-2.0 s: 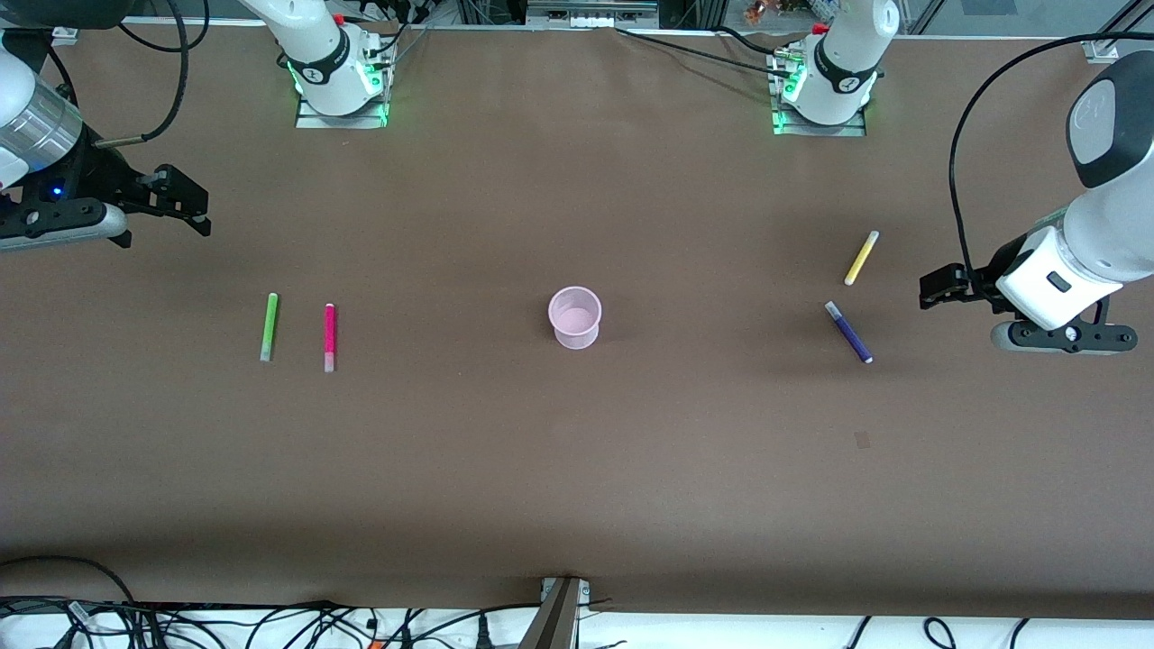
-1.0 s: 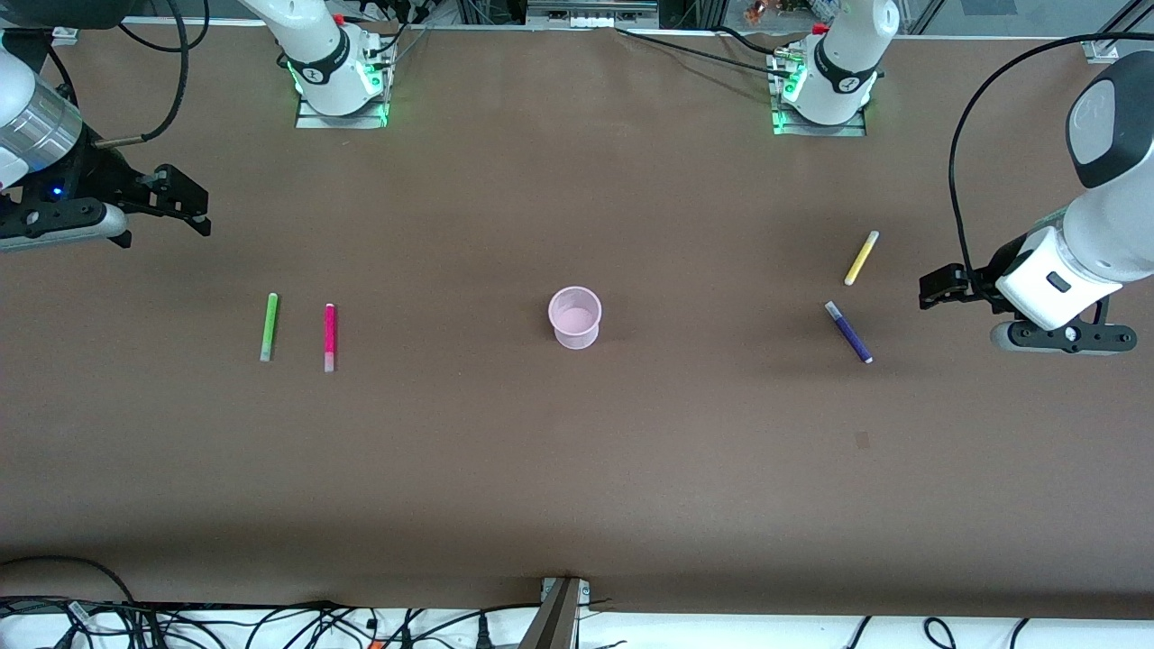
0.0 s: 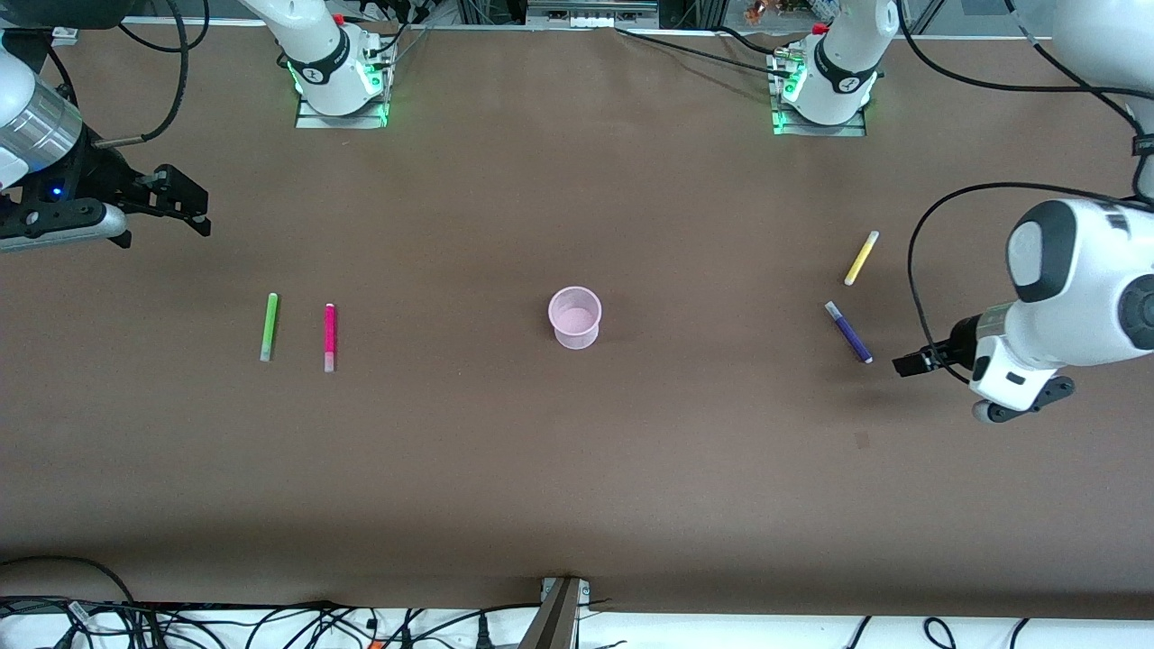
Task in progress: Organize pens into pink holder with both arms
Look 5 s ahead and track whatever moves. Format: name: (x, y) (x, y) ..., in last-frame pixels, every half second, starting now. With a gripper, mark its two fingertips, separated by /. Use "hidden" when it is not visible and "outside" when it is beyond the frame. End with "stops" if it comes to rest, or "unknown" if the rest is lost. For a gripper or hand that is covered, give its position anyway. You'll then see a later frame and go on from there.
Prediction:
purple pen: (849, 332) (849, 332) (849, 332) (849, 332) (849, 332) (833, 334) (780, 334) (729, 333) (681, 327) (634, 321) (593, 315)
robot's left gripper: (897, 365)/(945, 346) (860, 363)/(898, 338) (852, 359)/(888, 335) (847, 358)/(875, 339) (848, 356)/(865, 345) (855, 354)/(862, 350) (845, 365)/(853, 359) (729, 348)/(736, 341) (642, 328)/(648, 321) (615, 333)/(622, 327) (600, 329)/(608, 323)
robot's right gripper: (131, 242)/(204, 231) (131, 242)/(204, 231) (131, 243)/(204, 232) (172, 275)/(238, 265) (228, 294)/(285, 291) (286, 318)/(333, 316) (299, 321)/(341, 319) (312, 322)/(340, 320) (318, 322)/(332, 322) stops

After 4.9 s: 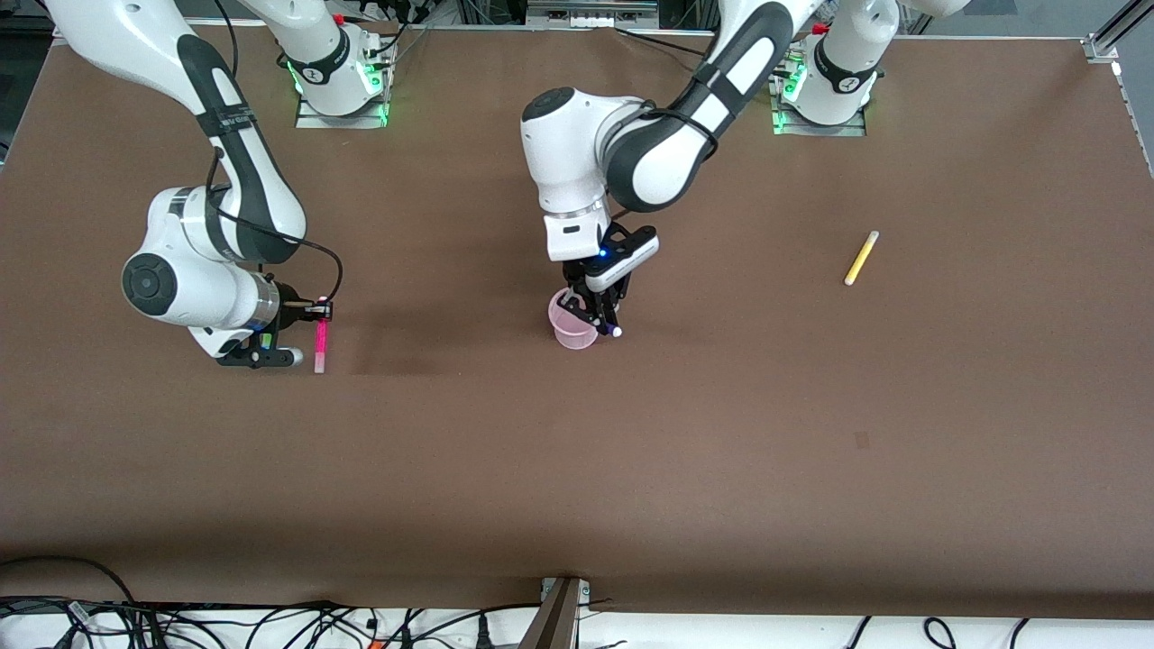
pink pen: (321, 337) (326, 337) (330, 335) (330, 335) (377, 317) (473, 275) (566, 244) (588, 266) (586, 284) (583, 293) (583, 298)
robot's left gripper: (601, 332)/(609, 326) (599, 327)/(607, 322) (595, 330)/(607, 321) (582, 340)/(619, 311) (632, 364)/(676, 330) (763, 327)/(826, 302) (878, 303)/(946, 297) (876, 305)/(939, 306) (876, 299)/(940, 306) (895, 300)/(960, 309) (906, 302)/(971, 309)
robot's right gripper: (318, 315)/(326, 315) (324, 315)/(332, 316) (326, 314)/(335, 315) (327, 314)/(336, 315) (379, 294)/(387, 297) (478, 251)/(485, 256) (579, 215)/(586, 221) (598, 246)/(605, 252) (593, 264)/(600, 270) (584, 274)/(591, 279) (582, 276)/(596, 284)

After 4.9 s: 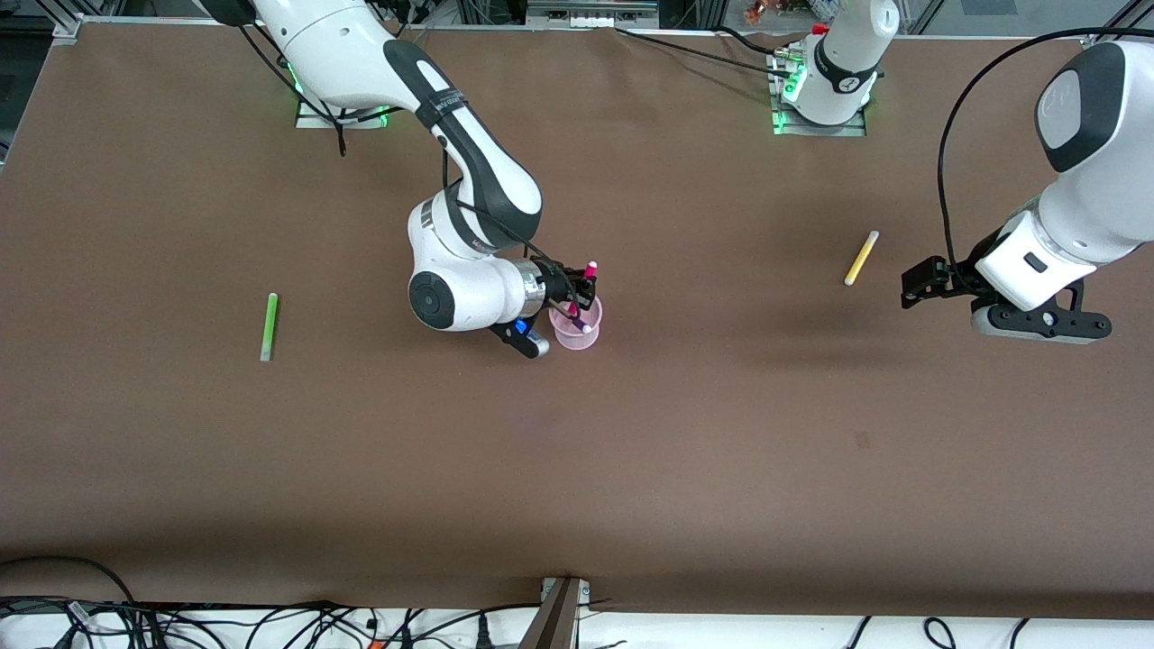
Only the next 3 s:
robot's right gripper: (584, 276)/(591, 281) (572, 280)/(607, 298) (448, 314)/(489, 332) (336, 307)/(396, 312) (237, 274)/(302, 276) (182, 229)/(246, 226) (143, 216)/(211, 212)

